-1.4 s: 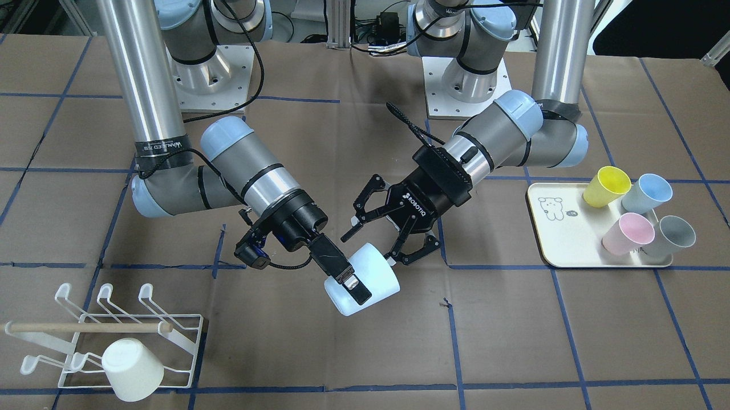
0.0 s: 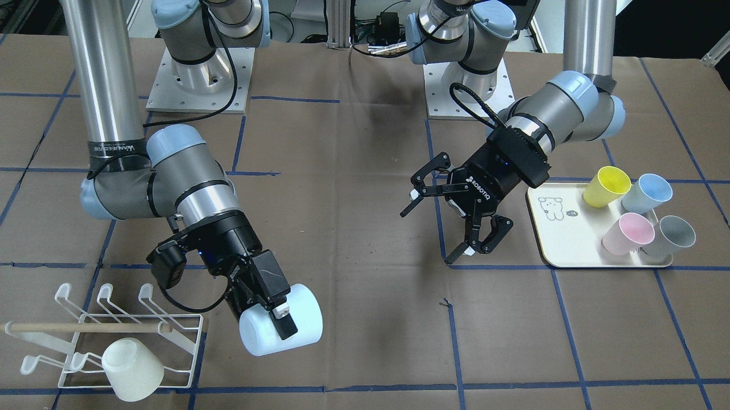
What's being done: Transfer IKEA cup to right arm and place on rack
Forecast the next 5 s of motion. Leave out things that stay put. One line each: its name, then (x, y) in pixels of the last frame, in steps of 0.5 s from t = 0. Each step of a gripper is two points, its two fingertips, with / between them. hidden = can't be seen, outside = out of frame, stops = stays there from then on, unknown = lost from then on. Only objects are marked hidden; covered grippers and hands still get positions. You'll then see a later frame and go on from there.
pale blue cup: (281, 321) (183, 337) (86, 354) (1, 368) (2, 371) (2, 375) (4, 376) (10, 373) (17, 371) (26, 369) (39, 369)
robot's left gripper: (455, 272)/(412, 230) (502, 315)/(452, 287) (534, 269)/(483, 263) (545, 197)/(490, 198) (539, 168)/(484, 169) (533, 180)/(479, 180) (527, 186)/(474, 185) stops
robot's right gripper: (264, 346)/(242, 360) (166, 369)/(124, 386) (48, 382)/outside (2, 383)/outside (5, 378)/outside outside (4, 399)/outside (18, 393)/outside (26, 390)/outside (30, 385)/outside (14, 387)/outside

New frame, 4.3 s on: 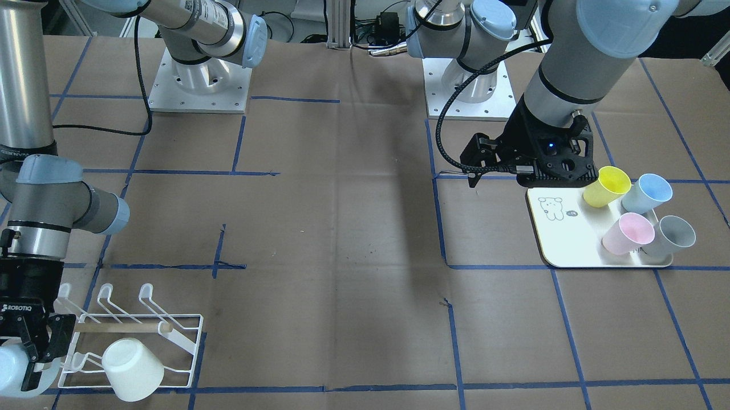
pale blue cup: (21, 369) (34, 369) (47, 369) stops
robot's right gripper: (26, 389)/outside (23, 386)/outside (12, 384)/outside (39, 343)/outside (120, 259)/(60, 261) (204, 194)/(153, 198) (213, 147)/(160, 149) (203, 123)/(145, 121) (212, 130)/(158, 128) stops

